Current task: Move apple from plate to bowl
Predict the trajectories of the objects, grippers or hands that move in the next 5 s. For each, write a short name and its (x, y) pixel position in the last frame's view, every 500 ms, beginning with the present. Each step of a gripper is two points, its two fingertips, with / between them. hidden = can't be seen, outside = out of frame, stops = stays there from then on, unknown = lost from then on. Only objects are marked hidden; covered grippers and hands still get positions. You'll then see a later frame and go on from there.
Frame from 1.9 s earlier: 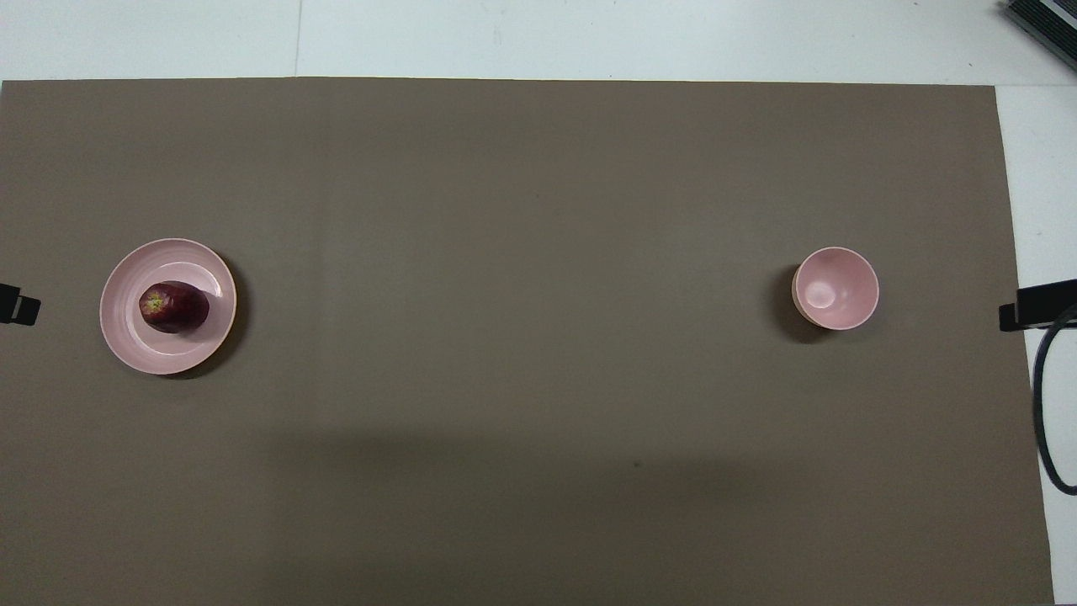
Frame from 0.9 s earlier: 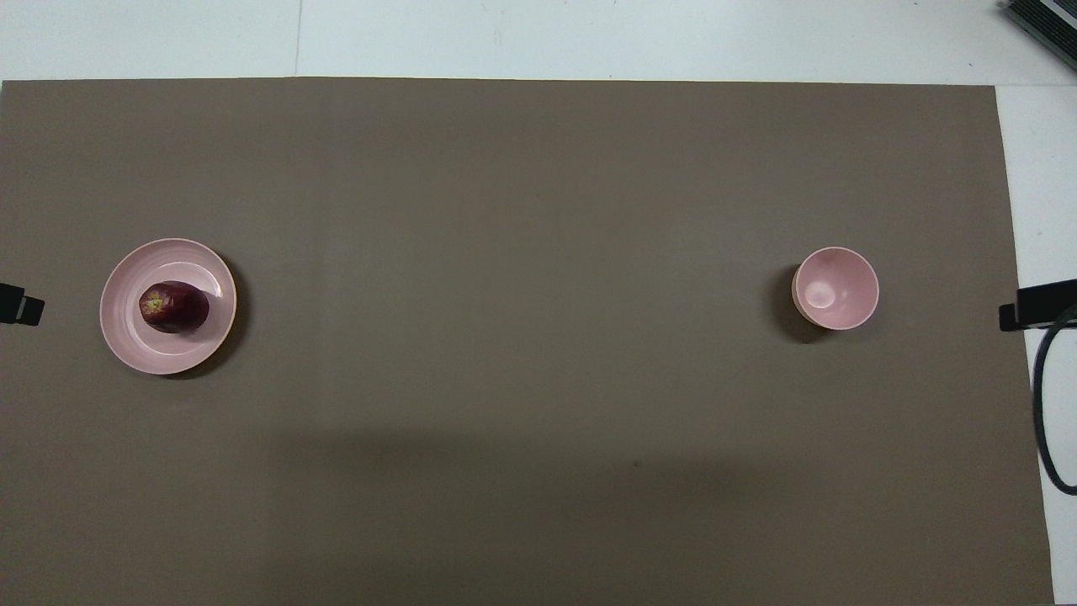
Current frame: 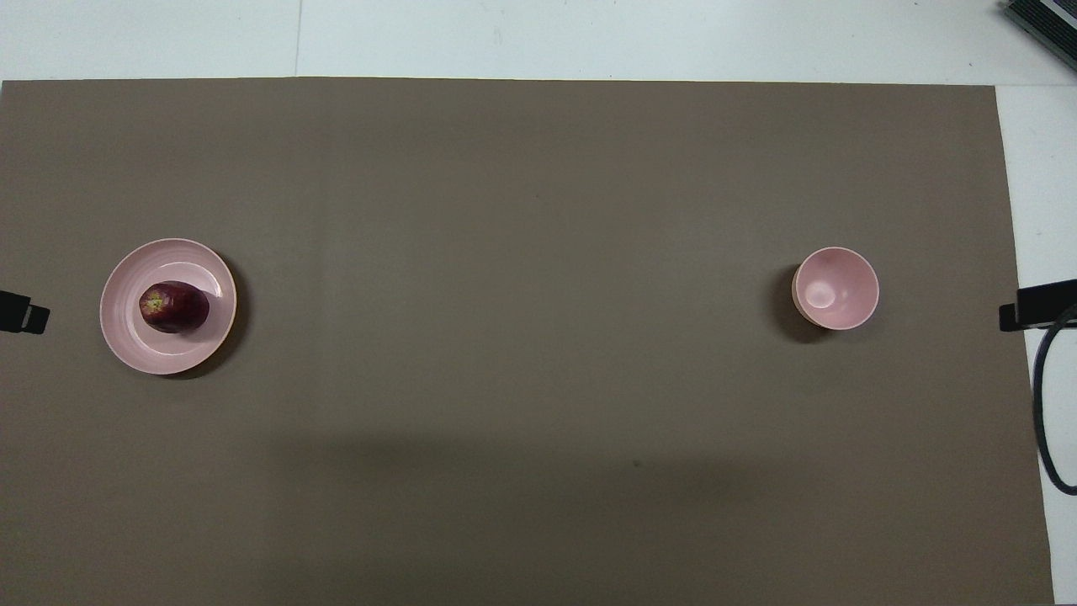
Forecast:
dark red apple: (173, 306) (173, 306) (173, 306) (173, 306) (173, 306) (166, 296) (177, 306) (287, 319) (402, 311) (480, 298) (525, 294)
robot's left gripper: (34, 321)/outside (66, 313)/outside (125, 311)/(47, 306) (169, 306)/(101, 303) (193, 306)/(130, 303) (183, 298)/(135, 296) (188, 305)/(138, 303) (304, 315)/(260, 318) (424, 304)/(382, 317) (498, 287)/(457, 306) (547, 285)/(506, 306)
robot's right gripper: outside/(1009, 319) outside/(1009, 320) outside/(1010, 320) outside/(1012, 320) outside/(1013, 320) outside/(1011, 320) outside/(978, 322) (901, 299)/(821, 292) (750, 295)/(688, 263) (671, 313)/(632, 256) (632, 308)/(607, 239)

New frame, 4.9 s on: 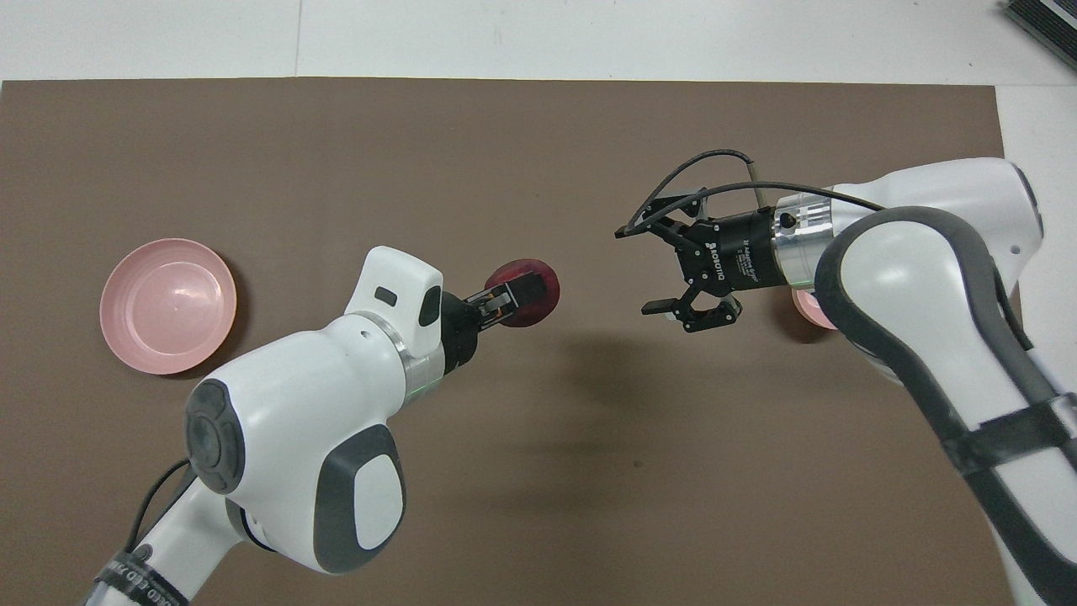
dark red apple: (522, 293) (542, 298) (545, 291) (550, 288) (552, 288) (552, 288) (554, 292) (568, 300) (601, 308) (661, 304) (742, 286)
robot's left gripper: (541, 282)/(500, 303) (559, 287)/(517, 307) (561, 281)/(519, 302) (572, 277)/(529, 297) (572, 276)/(529, 297) (572, 276)/(528, 297) (569, 269)/(516, 296) (568, 269)/(515, 295) (566, 271)/(510, 299) (528, 299)/(470, 322) (418, 311)/(357, 318)
robot's right gripper: (642, 306)/(617, 237) (599, 314)/(573, 245) (587, 316)/(561, 247) (568, 319)/(542, 250) (558, 315)/(537, 259) (557, 315)/(536, 259) (556, 316)/(535, 260) (573, 322)/(547, 270) (613, 328)/(578, 285) (673, 315)/(635, 281) (750, 296)/(703, 280)

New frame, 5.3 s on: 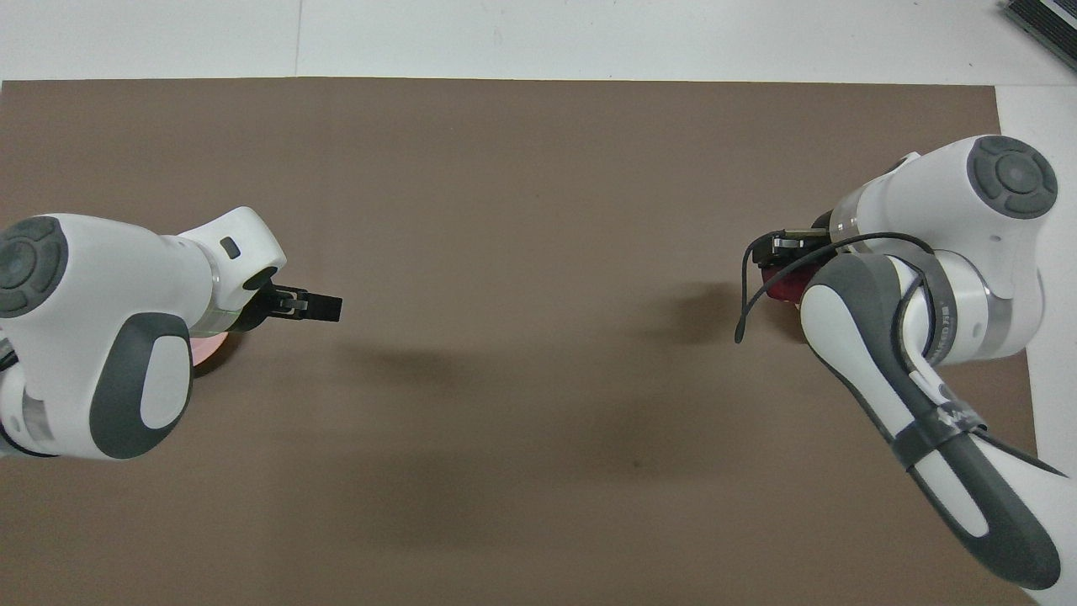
dark red apple: (796, 274) (828, 268) (831, 269) (833, 274) (835, 281) (833, 284) (826, 288) stops
robot's left gripper: (334, 308)/(270, 300) (214, 268)/(135, 258) (108, 286)/(12, 276) (75, 296)/outside (68, 313)/outside (69, 315)/outside stops
robot's right gripper: (811, 265)/(760, 261) (850, 246)/(800, 252) (848, 250)/(799, 256) (852, 253)/(804, 259) (851, 265)/(804, 270) (851, 272)/(804, 277) (850, 275)/(799, 280) (856, 270)/(797, 277) (903, 254)/(835, 258) (1007, 271)/(919, 273) outside/(1000, 300)

